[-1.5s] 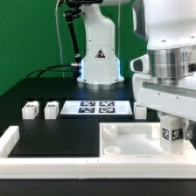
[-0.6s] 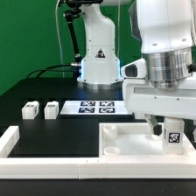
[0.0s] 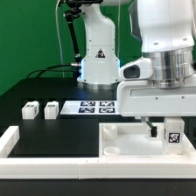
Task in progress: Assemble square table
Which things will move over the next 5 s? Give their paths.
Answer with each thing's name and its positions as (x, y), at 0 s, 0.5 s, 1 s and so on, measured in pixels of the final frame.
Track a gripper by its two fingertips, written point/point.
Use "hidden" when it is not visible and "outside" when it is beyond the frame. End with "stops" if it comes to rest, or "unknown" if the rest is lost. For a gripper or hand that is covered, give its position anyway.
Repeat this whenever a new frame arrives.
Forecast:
gripper: (157, 137)/(193, 137) (157, 138)/(191, 134) (165, 136)/(181, 136) (168, 133)/(182, 136) (174, 134)/(180, 140) (176, 134)/(178, 141) (179, 133)/(177, 143) (182, 120)/(185, 132) (182, 116)/(186, 128) (182, 117)/(186, 128) (189, 102)/outside

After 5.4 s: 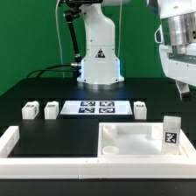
gripper: (188, 102)/outside (174, 105)/outside (155, 107)/(184, 108) (149, 110)/(178, 108) (138, 110)/(162, 107) (135, 108)/(160, 105) (133, 109)/(157, 106) (128, 109)/(152, 108) (128, 109)/(152, 110) (130, 111)/(153, 112) (136, 111)/(146, 112)

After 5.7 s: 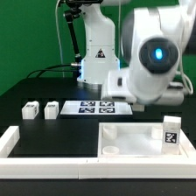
white table leg: (138, 103) (135, 97) (132, 92) (128, 91) (119, 91) (111, 94) (104, 103) (117, 112) (118, 123) (117, 126) (116, 127)
gripper: (134, 105)/(144, 106) (130, 92)/(141, 92) (126, 90)/(138, 89) (123, 90)/(137, 89) (110, 80)/(125, 80) (105, 83)/(120, 84) (84, 94)/(100, 94) (113, 105)/(129, 105) (110, 116)/(126, 115) (109, 118)/(125, 118) (108, 120)/(124, 120)

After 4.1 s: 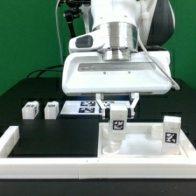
white table leg: (118, 125) (117, 126) (116, 127) (116, 127) (114, 128) (113, 130) (112, 133) stops
gripper: (109, 118)/(125, 118) (109, 119)/(125, 119) (108, 120)/(124, 120) (108, 119)/(124, 119) (105, 120)/(120, 120) (106, 124)/(122, 124) (100, 124)/(127, 124) (96, 124)/(131, 124) (92, 123)/(126, 123) (90, 121)/(126, 117) (98, 132)/(133, 128)

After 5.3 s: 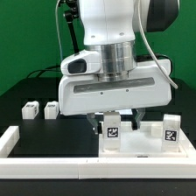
gripper: (100, 133)/(134, 129) (105, 132)/(119, 132) (106, 133)/(118, 135) (110, 133)/(114, 138) (107, 129)/(121, 138) (101, 131)/(128, 136) (92, 132)/(128, 129) (102, 132)/(119, 131) (102, 131)/(115, 133) (107, 129)/(109, 135) (105, 127)/(115, 138)

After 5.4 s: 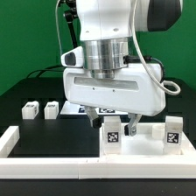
gripper: (99, 128)/(127, 134) (88, 131)/(124, 130) (99, 131)/(115, 132) (100, 131)/(113, 133) (106, 129)/(110, 134) (110, 128)/(107, 134) (113, 127)/(112, 137) (106, 129)/(122, 138) (97, 130)/(129, 133) (103, 131)/(116, 133) (103, 129)/(111, 133)

